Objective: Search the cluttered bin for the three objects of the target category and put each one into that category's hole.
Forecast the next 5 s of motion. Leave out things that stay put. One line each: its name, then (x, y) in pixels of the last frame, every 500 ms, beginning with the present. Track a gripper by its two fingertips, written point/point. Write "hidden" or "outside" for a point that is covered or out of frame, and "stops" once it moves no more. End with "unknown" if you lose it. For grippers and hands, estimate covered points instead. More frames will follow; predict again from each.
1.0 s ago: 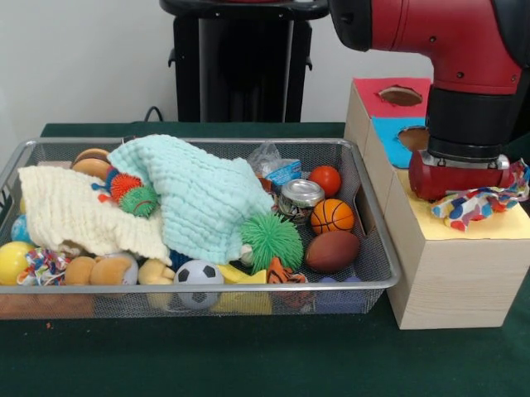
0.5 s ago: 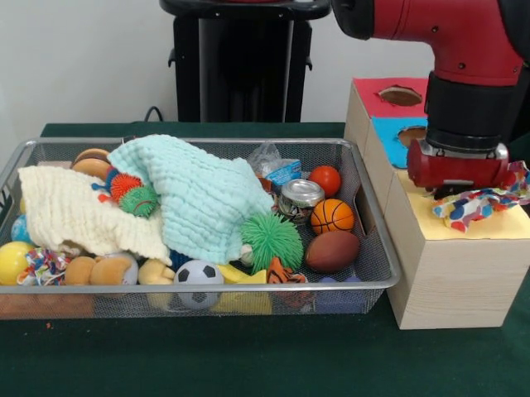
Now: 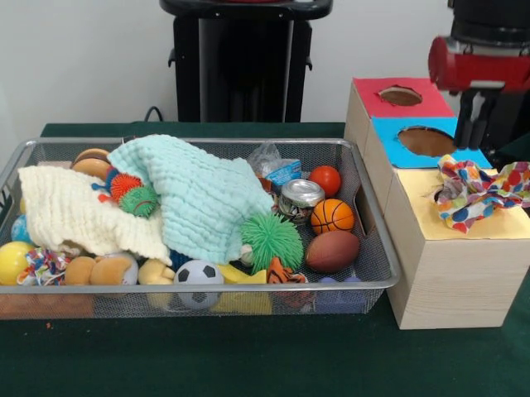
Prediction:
colorful polka-dot cloth: (479, 192) (479, 192) (479, 192) (479, 192) (477, 191) (469, 188) (462, 182) (458, 183) (463, 191) (464, 192) (466, 188)
black two-finger robot gripper: (460, 147)/(474, 149) (492, 109)/(508, 111) outside outside (514, 212)/(527, 214) (504, 208)/(518, 210) (494, 191)/(507, 193) (485, 195)/(498, 197) (464, 229)/(477, 231) (461, 232)/(475, 233) (463, 220)/(476, 222)

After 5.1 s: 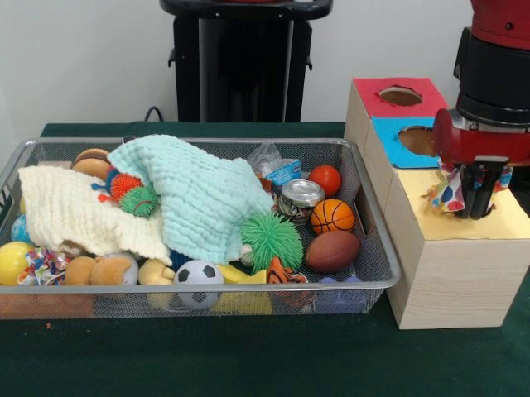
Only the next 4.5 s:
colorful polka-dot cloth: (467, 187) (470, 181) (470, 179) (476, 193) (475, 202) (474, 194) (473, 182) stops
black two-finger robot gripper: (463, 217)/(476, 218) (464, 191)/(478, 193) (465, 178)/(478, 179) (449, 211)/(461, 213) (445, 226)/(458, 228) (461, 175)/(475, 177) (477, 106)/(492, 107) (448, 117)/(464, 118) (414, 165)/(427, 166) (441, 153)/(455, 155)

